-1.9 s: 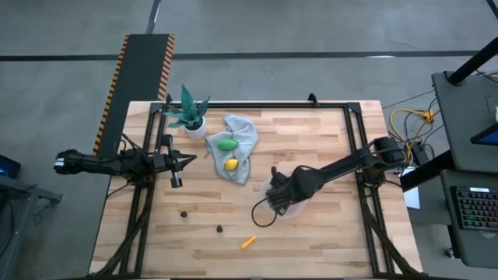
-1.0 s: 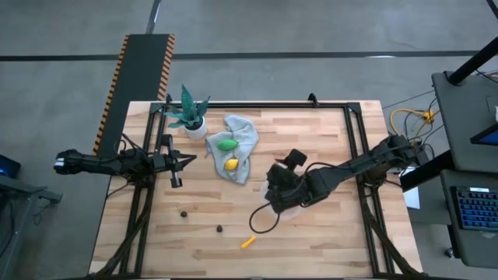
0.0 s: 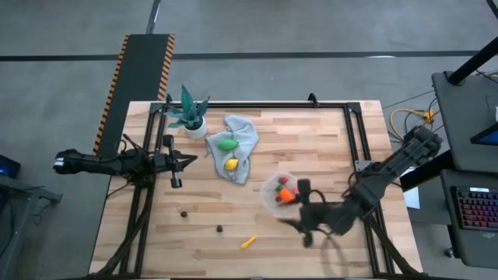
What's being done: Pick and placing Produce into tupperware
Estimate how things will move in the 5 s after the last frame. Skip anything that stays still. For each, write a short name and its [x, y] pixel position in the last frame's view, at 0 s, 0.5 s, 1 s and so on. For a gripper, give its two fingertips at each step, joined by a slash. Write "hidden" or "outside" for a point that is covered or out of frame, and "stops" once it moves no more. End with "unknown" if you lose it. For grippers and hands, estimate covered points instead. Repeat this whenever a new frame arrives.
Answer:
robot's left gripper: [198, 158]/[198, 158] [199, 159]/[199, 159] [199, 159]/[199, 159] [199, 159]/[199, 159] [199, 159]/[199, 159] [200, 146]/[201, 159] [205, 150]/[204, 163] [208, 174]/[205, 186] [187, 191]/[186, 203] [181, 207]/[179, 218] [185, 209]/[182, 220]
robot's right gripper: [279, 218]/[278, 205] [293, 174]/[293, 174] [313, 162]/[313, 162] [311, 166]/[311, 166] stops

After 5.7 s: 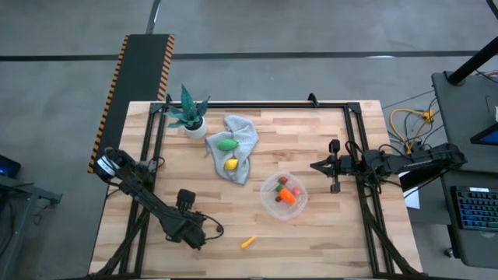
robot's left gripper: [185, 210]/[182, 220] [188, 211]/[183, 221] [188, 211]/[183, 220] [186, 214]/[184, 218] [187, 215]/[185, 219] [195, 213]/[194, 217] [218, 207]/[217, 211] [252, 198]/[251, 203] [268, 192]/[267, 197] [274, 192]/[273, 196] [275, 190]/[272, 198]

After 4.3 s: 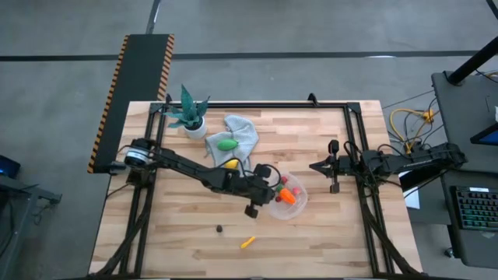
robot's left gripper: [275, 192]/[273, 196] [274, 191]/[273, 197] [274, 190]/[271, 199] [242, 203]/[239, 212] [229, 225]/[223, 233] [221, 225]/[216, 232] [224, 227]/[217, 233] [225, 226]/[218, 232] [224, 228]/[221, 231] [228, 227]/[226, 230] [241, 217]/[239, 219]

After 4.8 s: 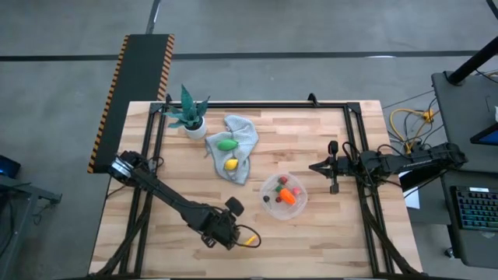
robot's left gripper: [234, 222]/[232, 225] [255, 210]/[253, 213] [274, 194]/[272, 197] [276, 195]/[274, 198] [276, 195]/[273, 198] [277, 195]/[272, 202] [253, 199]/[250, 208] [246, 206]/[245, 215] [248, 214]/[249, 223] [252, 232]/[253, 238] [246, 240]/[249, 245]

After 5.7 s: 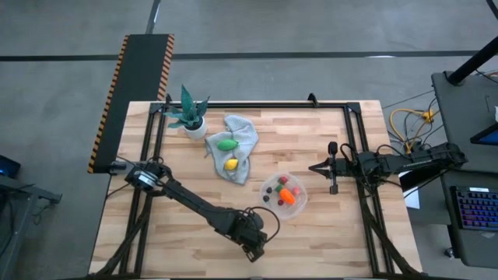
robot's left gripper: [250, 239]/[253, 243] [247, 238]/[250, 242] [244, 239]/[247, 244] [242, 241]/[245, 245] [243, 242]/[244, 243] [248, 241]/[248, 241] [254, 233]/[254, 233] [270, 205]/[270, 205] [278, 188]/[278, 188] stops

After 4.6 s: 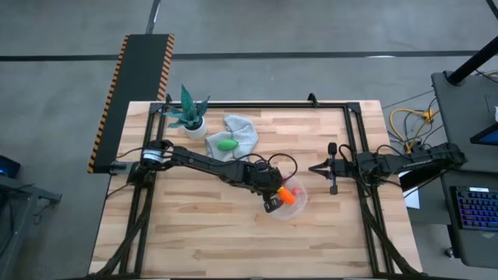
robot's left gripper: [277, 190]/[277, 190] [279, 189]/[279, 190] [278, 187]/[280, 193] [253, 164]/[256, 171] [234, 160]/[239, 171] [227, 155]/[235, 168] [225, 156]/[232, 168] [228, 158]/[235, 170] [229, 159]/[236, 171] stops

